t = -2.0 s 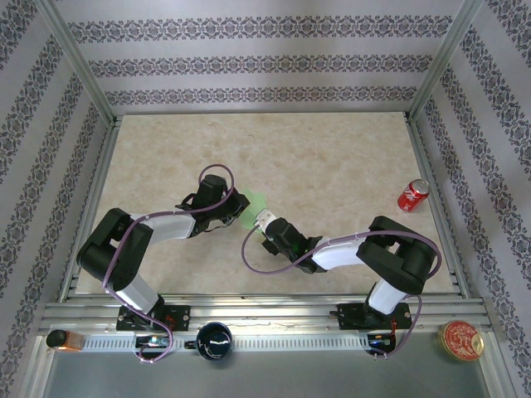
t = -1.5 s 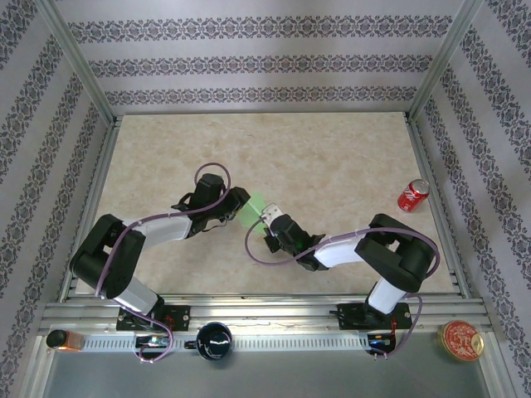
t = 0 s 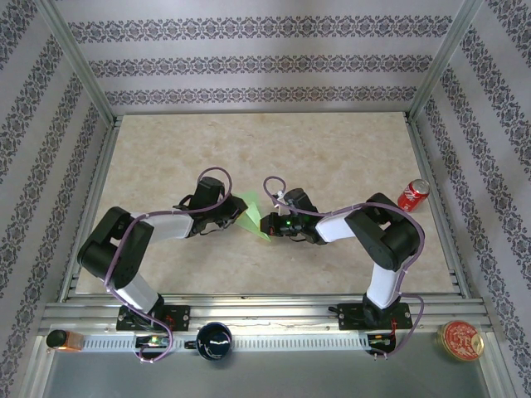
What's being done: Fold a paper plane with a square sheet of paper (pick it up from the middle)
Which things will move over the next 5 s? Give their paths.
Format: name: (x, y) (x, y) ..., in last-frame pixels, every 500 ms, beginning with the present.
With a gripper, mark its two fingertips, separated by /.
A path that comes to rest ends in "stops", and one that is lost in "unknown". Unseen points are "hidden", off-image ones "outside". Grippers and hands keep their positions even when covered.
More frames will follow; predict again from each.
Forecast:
robot's left gripper: (244, 210)/(246, 208) (248, 209)/(248, 209) (248, 210)/(248, 209) (250, 208)/(251, 208) (251, 208)/(251, 208) stops

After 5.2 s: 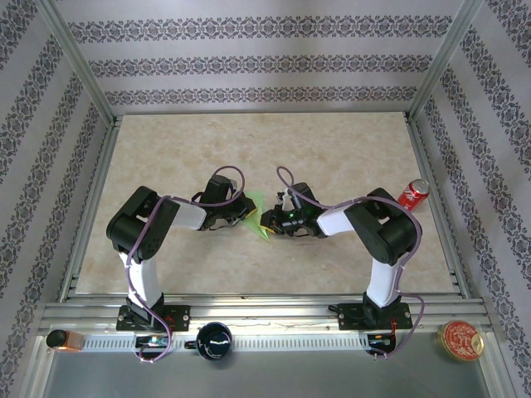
robot's right gripper: (259, 224)/(261, 225) (261, 226)/(261, 226) (261, 225)/(262, 226) (261, 225)/(262, 226) (261, 224)/(263, 226) (265, 231)/(266, 232) (265, 233)/(266, 234) (266, 240)/(267, 241) (267, 242)/(268, 243) (268, 244)/(268, 244) (270, 239)/(273, 241)

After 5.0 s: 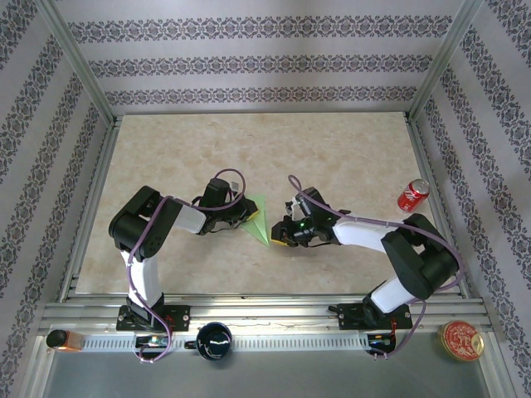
robot's left gripper: (257, 210)/(258, 209) (257, 210)/(258, 209) (257, 210)/(258, 209) (257, 210)/(258, 209) (257, 210)/(257, 209) (257, 209)/(257, 209) (257, 209)/(257, 209) (256, 209)/(257, 208) (255, 212)/(256, 212) (258, 222)/(258, 222) (256, 217)/(256, 217)
robot's right gripper: (270, 238)/(273, 240) (257, 230)/(257, 230) (258, 235)/(259, 235) (262, 240)/(262, 240) (266, 248)/(266, 248) (258, 223)/(258, 223) (258, 229)/(259, 229) (260, 232)/(260, 233) stops

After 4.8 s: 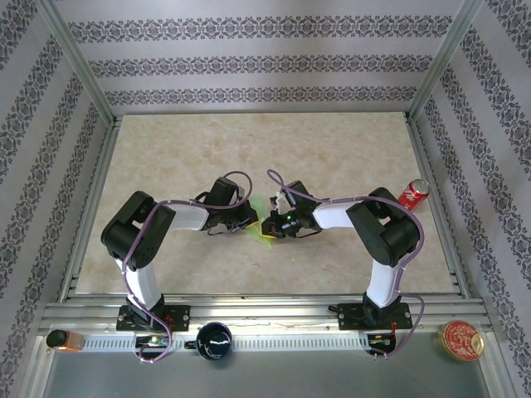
robot's left gripper: (257, 220)/(257, 220) (250, 210)/(250, 210) (238, 198)/(238, 197) (235, 185)/(236, 184) (251, 213)/(253, 212) stops
robot's right gripper: (262, 234)/(262, 234) (262, 234)/(263, 234) (262, 234)/(263, 234) (263, 235)/(263, 235) (264, 236)/(265, 237) (260, 229)/(261, 229) (260, 232)/(260, 232) (268, 243)/(269, 243) (276, 255)/(278, 255) (272, 235)/(274, 235) (269, 239)/(270, 239)

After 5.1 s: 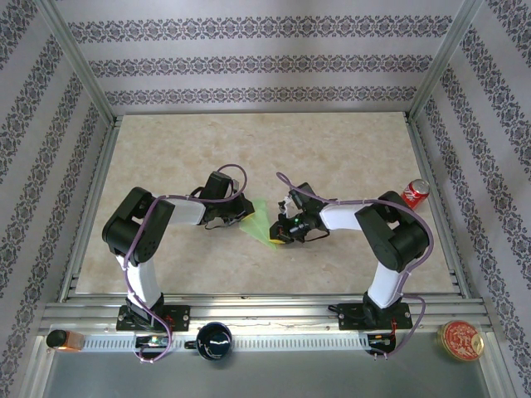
robot's left gripper: (252, 212)/(253, 211) (261, 213)/(262, 213) (267, 230)/(267, 230) (247, 212)/(248, 212) (235, 201)/(236, 200) (251, 203)/(252, 202) (257, 214)/(258, 214) stops
robot's right gripper: (269, 240)/(270, 240) (270, 240)/(270, 240) (270, 240)/(271, 241) (271, 241)/(271, 241) (272, 242)/(272, 242) (272, 234)/(275, 235) (277, 249)/(282, 252) (278, 250)/(283, 253) (278, 250)/(282, 253) (276, 248)/(280, 251) (272, 242)/(276, 245)

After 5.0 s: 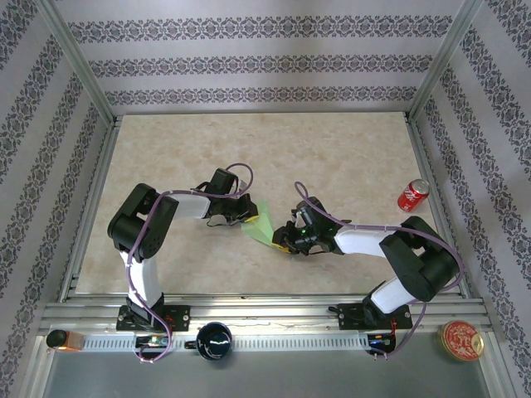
green folded paper: (259, 224) (259, 224) (274, 210) (287, 188) (288, 194) (271, 210) (263, 219) (268, 219) stops
robot's left gripper: (257, 215)/(258, 215) (256, 213)/(259, 212) (248, 189)/(253, 186) (227, 192)/(238, 187) (210, 195)/(224, 188) (205, 198)/(219, 190) (218, 202)/(229, 195) (237, 206)/(243, 201) (253, 207)/(256, 205) (261, 209)/(262, 208) (261, 212)/(262, 211)
robot's right gripper: (272, 242)/(276, 245) (272, 241)/(273, 242) (287, 231)/(287, 231) (302, 217)/(303, 217) (311, 215)/(312, 214) (281, 239)/(284, 236) (271, 227)/(273, 227) (268, 232)/(268, 232) (266, 232)/(266, 232) (266, 231)/(266, 231) (276, 221)/(281, 224)

